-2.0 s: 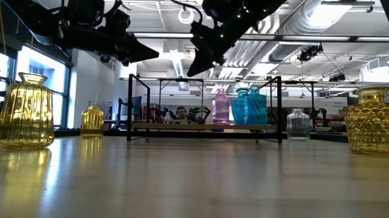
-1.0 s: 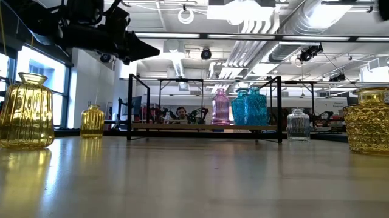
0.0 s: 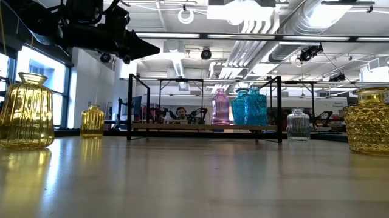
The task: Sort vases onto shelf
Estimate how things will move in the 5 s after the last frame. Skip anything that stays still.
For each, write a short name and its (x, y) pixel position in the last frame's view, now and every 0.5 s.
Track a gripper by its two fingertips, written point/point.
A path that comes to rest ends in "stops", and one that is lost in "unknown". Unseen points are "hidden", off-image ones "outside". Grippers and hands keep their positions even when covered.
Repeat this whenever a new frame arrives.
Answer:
pink bulb-shaped glass vase: hidden hidden hidden hidden hidden hidden (257, 70) (224, 77) (224, 95) (222, 105) (221, 106)
robot's right gripper: outside outside outside outside outside (336, 37)/(338, 45) (251, 49)/(251, 52) (222, 62)/(221, 63) (225, 83)/(224, 82) (222, 91)/(220, 89) (221, 92)/(219, 91)

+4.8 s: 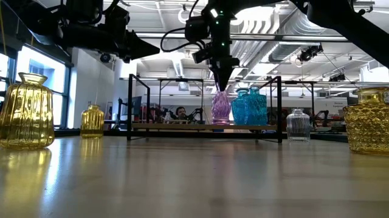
robot's right gripper: (222, 91)/(219, 90) (222, 98)/(220, 96) (223, 98)/(220, 97) (223, 99)/(220, 97) (222, 99)/(218, 96) (221, 94)/(218, 91) (217, 87)/(216, 85) (210, 91)/(210, 91) (214, 94)/(214, 94) (212, 84)/(212, 84) (235, 88)/(235, 88)

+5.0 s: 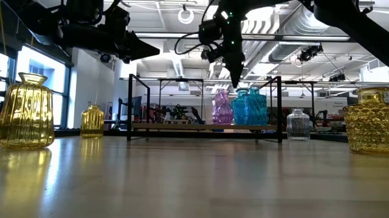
robot's right gripper: (235, 88)/(235, 88) (230, 92)/(230, 92) (231, 90)/(231, 90) (233, 90)/(233, 90) (231, 91)/(231, 91) (235, 91)/(235, 91) (231, 91)/(231, 91) (235, 91)/(235, 91) (232, 91)/(232, 91) (214, 72)/(214, 72) (169, 81)/(169, 81)

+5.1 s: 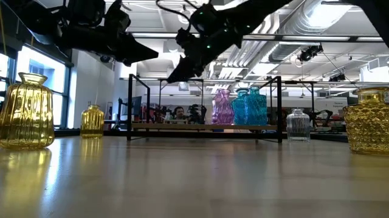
squat pink ribbed glass vase: hidden hidden hidden hidden hidden hidden hidden hidden hidden (88, 62) (176, 89)
robot's left gripper: (159, 54)/(159, 54) (145, 55)/(145, 55) (73, 30)/(73, 30) outside outside outside outside outside outside (82, 39)/(81, 38) (164, 76)/(163, 76)
robot's right gripper: (168, 80)/(168, 80) (192, 66)/(192, 66) (223, 62)/(223, 62) (223, 58)/(223, 58) (223, 55)/(223, 55) stops

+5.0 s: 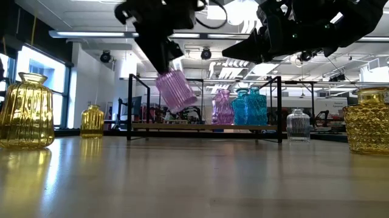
squat pink ribbed glass vase: (176, 89) (185, 114) (170, 123) (164, 126) (166, 126) (167, 127) (167, 127) (167, 127) (163, 126) (162, 126) (168, 118)
robot's left gripper: (164, 76)/(163, 76) (173, 102)/(172, 102) (161, 109)/(158, 108) (166, 106)/(160, 105) (176, 87)/(173, 86) (181, 59)/(181, 58) (160, 60)/(160, 60) (158, 65)/(158, 65) (157, 69)/(157, 69) stops
robot's right gripper: (223, 53)/(223, 53) (223, 57)/(223, 57) (223, 56)/(223, 56) (223, 56)/(223, 56) (224, 52)/(224, 52) (207, 46)/(207, 49) (170, 72)/(177, 79) (163, 102)/(172, 106) (160, 108)/(166, 111) (159, 108)/(163, 110) (164, 99)/(168, 102)

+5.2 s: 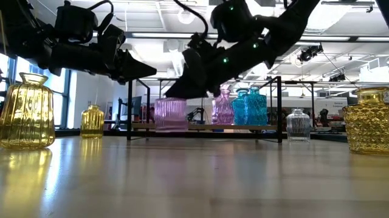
squat pink ribbed glass vase: (171, 113) (194, 111) (217, 110) (220, 110) (222, 110) stops
robot's right gripper: (168, 94)/(173, 96) (196, 84)/(201, 85) (210, 98)/(215, 98) (217, 98)/(222, 98) (220, 99)/(224, 98) (220, 98)/(225, 99) (220, 99)/(225, 99) (220, 99)/(226, 99) (218, 98)/(225, 99) (214, 92)/(221, 92) (222, 96)/(224, 95)

